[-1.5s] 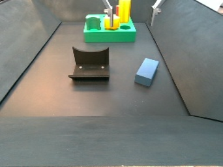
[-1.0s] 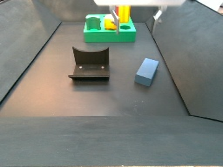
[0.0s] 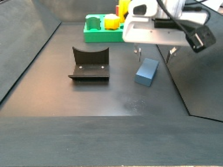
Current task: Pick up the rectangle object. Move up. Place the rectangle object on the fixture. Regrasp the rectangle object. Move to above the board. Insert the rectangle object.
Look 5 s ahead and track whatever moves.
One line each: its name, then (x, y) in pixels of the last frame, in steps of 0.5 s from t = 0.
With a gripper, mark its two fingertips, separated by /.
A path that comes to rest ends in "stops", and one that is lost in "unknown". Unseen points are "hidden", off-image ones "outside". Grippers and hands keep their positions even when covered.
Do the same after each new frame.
blue rectangular block: (147, 72) (148, 73) (150, 74) (150, 73) (149, 71) (151, 63) (153, 52) (157, 36) (158, 24) (158, 16) (143, 14)
gripper: (140, 60)/(165, 62) (140, 66)/(164, 70) (146, 69)/(157, 70) (146, 67)/(156, 69) (145, 67)/(155, 69) (146, 58)/(157, 60) (148, 47)/(159, 49) (151, 33)/(163, 35) (155, 17)/(168, 19) (144, 14)/(158, 15) (131, 13)/(145, 13)

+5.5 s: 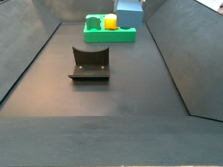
blue rectangular block: (129, 12) (114, 20) (103, 23) (93, 25) (90, 38) (90, 55) (90, 60) stops
gripper: (119, 11)/(133, 12) (107, 15)/(121, 16) (97, 15)/(111, 16) (88, 14)/(101, 15) (85, 26)/(97, 26) (84, 46)/(96, 46) (84, 48)/(95, 48) (76, 46)/(102, 46) (73, 28)/(100, 28) (71, 8)/(100, 7) (73, 5)/(102, 3)

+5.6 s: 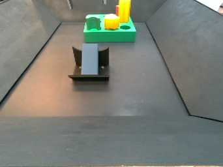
blue rectangular block: (90, 60) (90, 60) (90, 60) (90, 60) (90, 60) (90, 60) (90, 60) (90, 60) (88, 54) (79, 33) (72, 12)
gripper: (73, 7)/(102, 3) (73, 8)/(102, 4) (73, 6)/(103, 4) (72, 4)/(104, 3) (76, 19)/(105, 16) (78, 40)/(106, 38) (80, 55)/(105, 53) (79, 56)/(104, 55) (83, 50)/(94, 50) (74, 30)/(87, 30) (67, 5)/(81, 6)

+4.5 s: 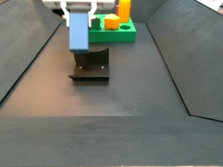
blue rectangular block: (79, 33) (72, 12) hidden hidden hidden hidden hidden hidden hidden hidden hidden
gripper: (74, 30)/(87, 30) (67, 5)/(81, 6) outside outside outside outside outside outside outside outside outside

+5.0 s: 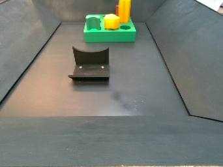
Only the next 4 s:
blue rectangular block: hidden hidden hidden (99, 0) (95, 5) (94, 7) (95, 8) (95, 9) (96, 10)
gripper: outside outside outside outside outside (90, 0)/(97, 1) (91, 0)/(98, 1) (92, 2)/(99, 3) (93, 6)/(100, 7)

